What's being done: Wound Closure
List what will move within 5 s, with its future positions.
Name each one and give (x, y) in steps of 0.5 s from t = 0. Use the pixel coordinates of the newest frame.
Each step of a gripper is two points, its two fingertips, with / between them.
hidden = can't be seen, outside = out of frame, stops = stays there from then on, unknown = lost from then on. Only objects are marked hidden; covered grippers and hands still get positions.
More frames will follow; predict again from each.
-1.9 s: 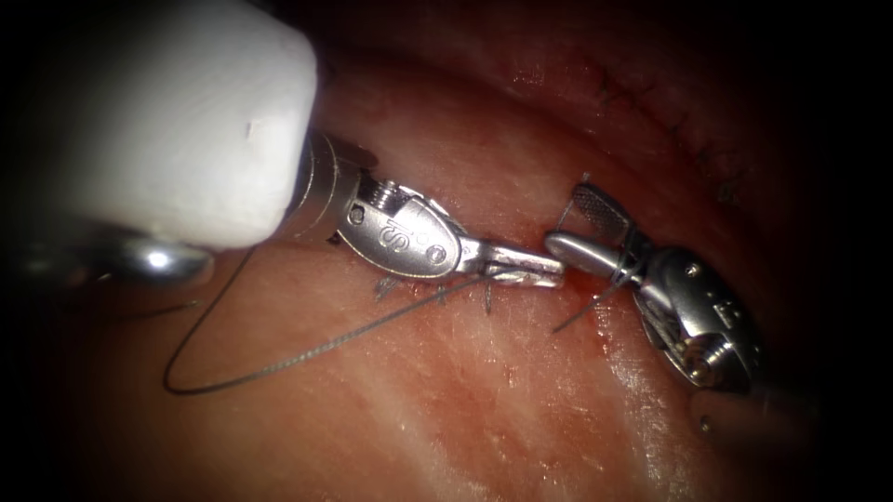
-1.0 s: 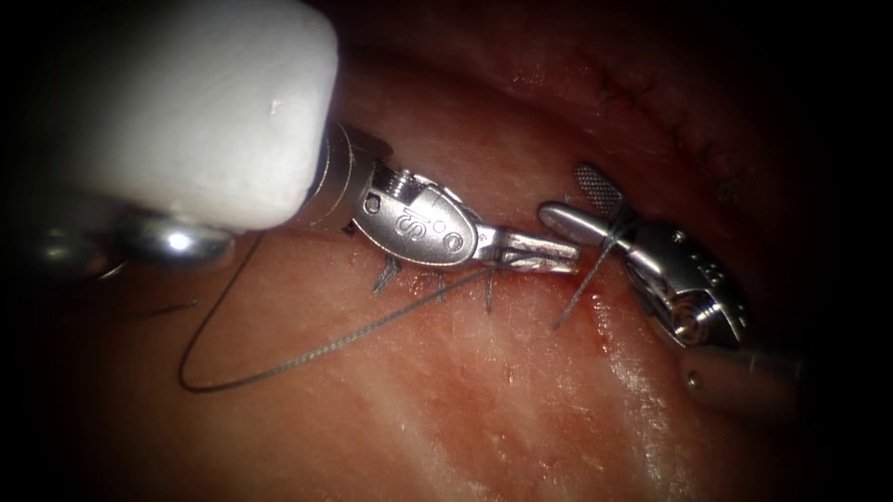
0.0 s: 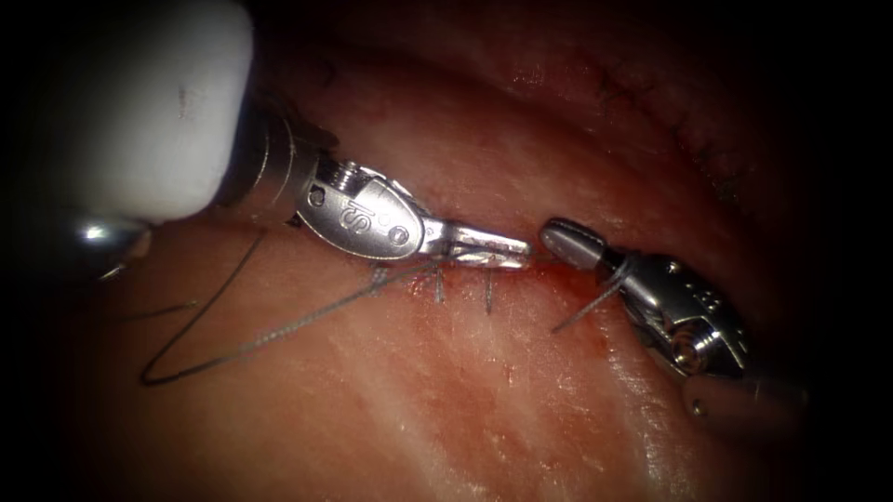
grey suture thread: (318, 310) (318, 207) (334, 139) (354, 122) (368, 120) (377, 121) (375, 134) (365, 161) (350, 197) (334, 234) (330, 248)
left gripper: (529, 248)/(526, 264) (525, 127)/(522, 142) (543, 31)/(540, 46) outside outside outside outside outside outside (502, 226)/(498, 244) (507, 225)/(503, 243)
right gripper: (541, 231)/(548, 222) (537, 285)/(543, 274) (539, 318)/(547, 307) (541, 335)/(550, 324) (544, 342)/(553, 330) (530, 382)/(554, 342) (533, 451)/(570, 363) (560, 427)/(584, 341) (534, 307)/(548, 252) (507, 186)/(512, 163) (522, 176)/(516, 146)

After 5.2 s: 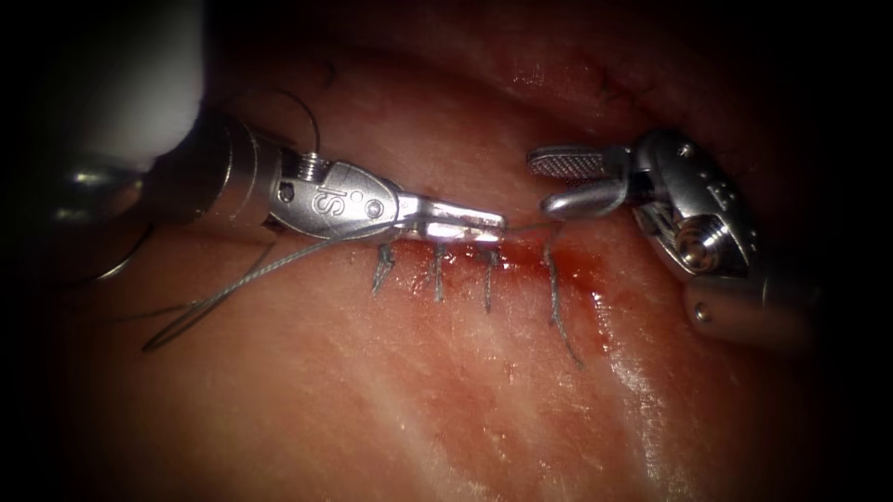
grey suture thread: (328, 245) (346, 251) (349, 251) (352, 252) (354, 252) (354, 252) (351, 255) (341, 263) (321, 291) (312, 324) (317, 317)
left gripper: (504, 220)/(501, 238) (534, 220)/(532, 237) (537, 223)/(533, 239) (539, 225)/(535, 241) (541, 227)/(537, 243) (541, 229)/(537, 244) (537, 235)/(533, 250) (526, 246)/(522, 262) (511, 306)/(507, 323) (500, 430)/(496, 448) outside
right gripper: (541, 208)/(529, 159) (580, 297)/(537, 215) (571, 304)/(558, 265) (562, 312)/(578, 315) (553, 319)/(599, 365) (550, 331)/(592, 372) (552, 333)/(585, 366) (561, 322)/(580, 340) (566, 291)/(575, 301) (559, 228)/(565, 240) (549, 202)/(552, 217)

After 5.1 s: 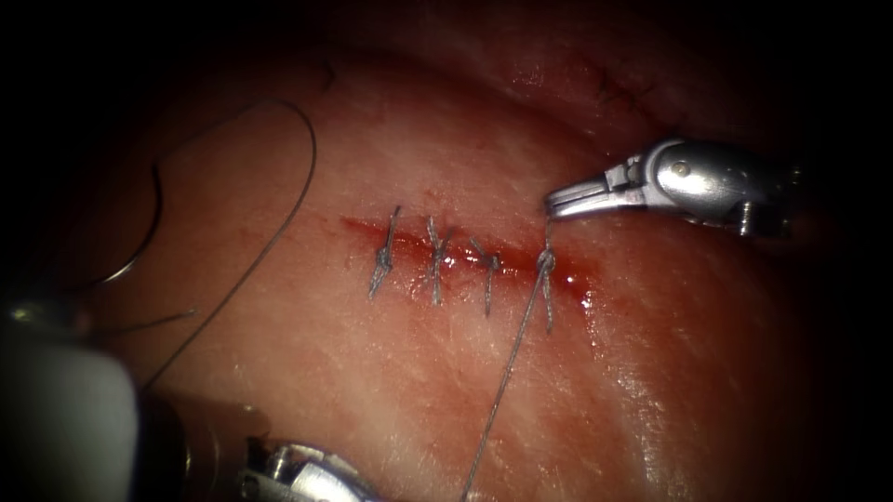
grey suture thread: (318, 314) (318, 314) (312, 315) (301, 321) (287, 323) (291, 267) (301, 244) (305, 259) (302, 285) (293, 307) (295, 326)
left gripper: outside outside outside outside (487, 363)/(483, 386) (544, 253)/(540, 275) (560, 199)/(556, 218) (545, 217)/(540, 234) (527, 258)/(523, 275) (502, 294)/(499, 312) (509, 315)/(507, 333)
right gripper: (547, 199)/(550, 215) (564, 173)/(565, 187) (565, 195)/(568, 189) (607, 238)/(621, 149) (626, 265)/(651, 176) (510, 307)/(532, 218) (458, 340)/(476, 250) (465, 340)/(483, 253) (482, 322)/(504, 240) (490, 306)/(513, 229) (498, 287)/(522, 223)

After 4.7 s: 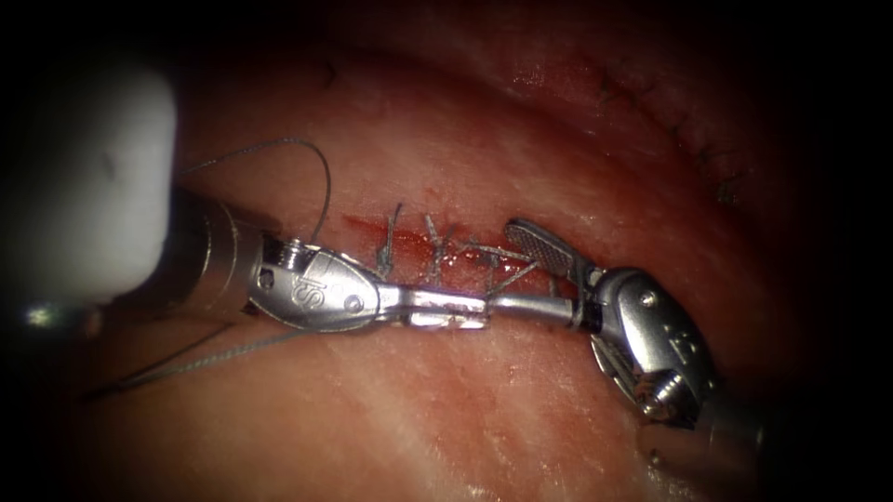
grey suture thread: (286, 314) (301, 333) (310, 337) (314, 330) (307, 293) (314, 181) (338, 165) (347, 162) (345, 161) (345, 163) (335, 166)
left gripper: (488, 305)/(486, 323) (523, 322)/(522, 339) (539, 323)/(537, 340) (541, 311)/(538, 327) (504, 261)/(501, 276) (529, 67)/(526, 82) (547, 10)/(544, 24) (564, 6)/(560, 20) (565, 8)/(562, 22) (577, 3)/(574, 12) (598, 0)/(595, 4)
right gripper: (487, 301)/(509, 224) (506, 278)/(530, 222) (504, 252)/(527, 212) (507, 235)/(524, 209) (544, 255)/(551, 243) (544, 283)/(553, 269) (543, 307)/(555, 291) (524, 320)/(532, 307) (501, 335)/(508, 322) (513, 422)/(541, 358) (568, 411)/(608, 313)

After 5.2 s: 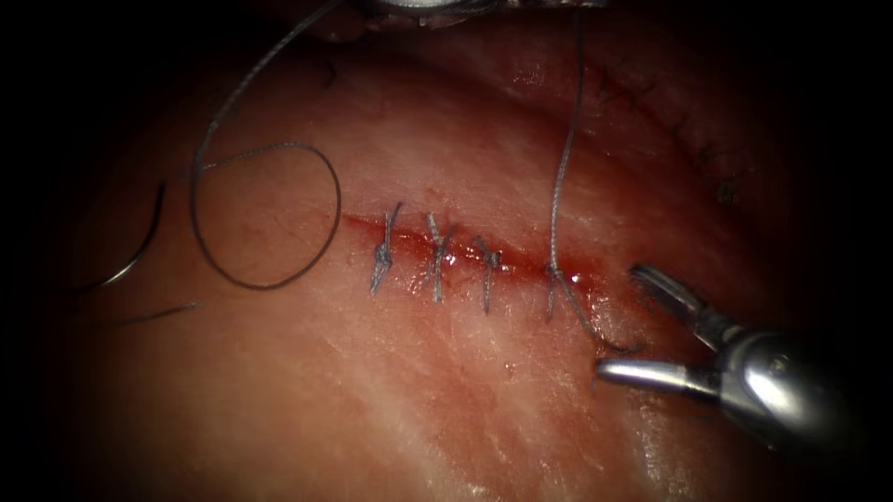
grey suture thread: (328, 167) (316, 167) (314, 167) (320, 167) (321, 167) (309, 164) (283, 159) (271, 174) (258, 188) (257, 237) (230, 286)
curved suture needle: (138, 251) (138, 251) (138, 251) (138, 251) (138, 251) (138, 251) (138, 251) (138, 251) (138, 251) (104, 274) (68, 269)
left gripper: (606, 0)/(603, 3) (623, 0)/(620, 7) (642, 0)/(639, 7) (648, 0)/(645, 5) (650, 0)/(648, 7) (629, 0)/(626, 6) (562, 3)/(560, 8) (455, 16)/(455, 51) (347, 29)/(350, 93) (332, 111)/(328, 218) (283, 179)/(271, 260)
right gripper: (596, 368)/(633, 271) (531, 246)/(569, 179) (481, 236)/(524, 173) (466, 244)/(506, 179) (460, 251)/(498, 185) (464, 247)/(501, 180) (494, 236)/(529, 165) (561, 261)/(595, 188) (629, 286)/(660, 212) (604, 304)/(637, 231) (590, 312)/(622, 237)

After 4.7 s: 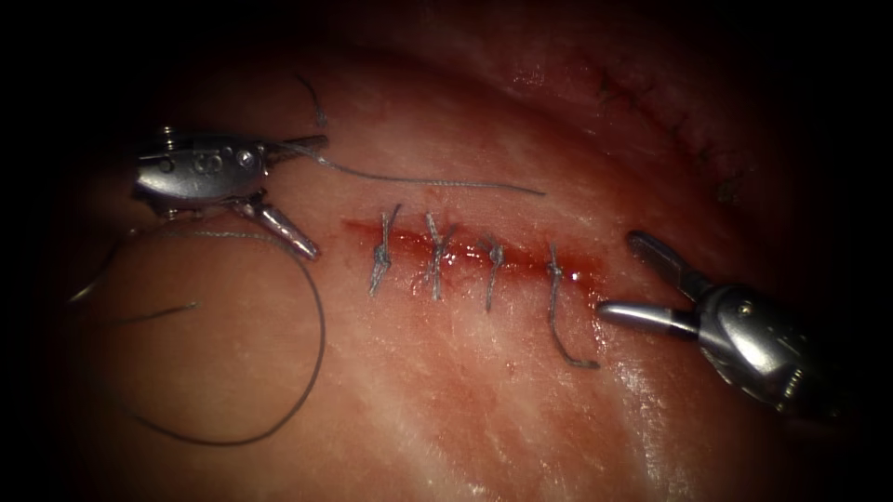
grey suture thread: (251, 265) (216, 300) (221, 300) (218, 295) (209, 286) (202, 274) (208, 261) (218, 268) (220, 273) stops
curved suture needle: (81, 289) (59, 257) (57, 255) (57, 260) (59, 271) (60, 279) stops
left gripper: (326, 141)/(317, 257) (254, 205)/(240, 262) (271, 177)/(260, 251) (285, 148)/(277, 220) (297, 119)/(291, 174) (309, 79)/(305, 122) (326, 40)/(322, 101) (345, 71)/(338, 157) (351, 98)/(341, 179) (352, 104)/(342, 185) (354, 109)/(343, 190)
right gripper: (599, 308)/(631, 236) (585, 315)/(617, 238) (552, 318)/(586, 234) (496, 316)/(533, 228) (426, 311)/(466, 220) (375, 306)/(417, 213) (398, 289)/(440, 196) (409, 254)/(450, 159) (413, 235)/(450, 138) (419, 228)/(445, 130) (426, 220)/(439, 122)

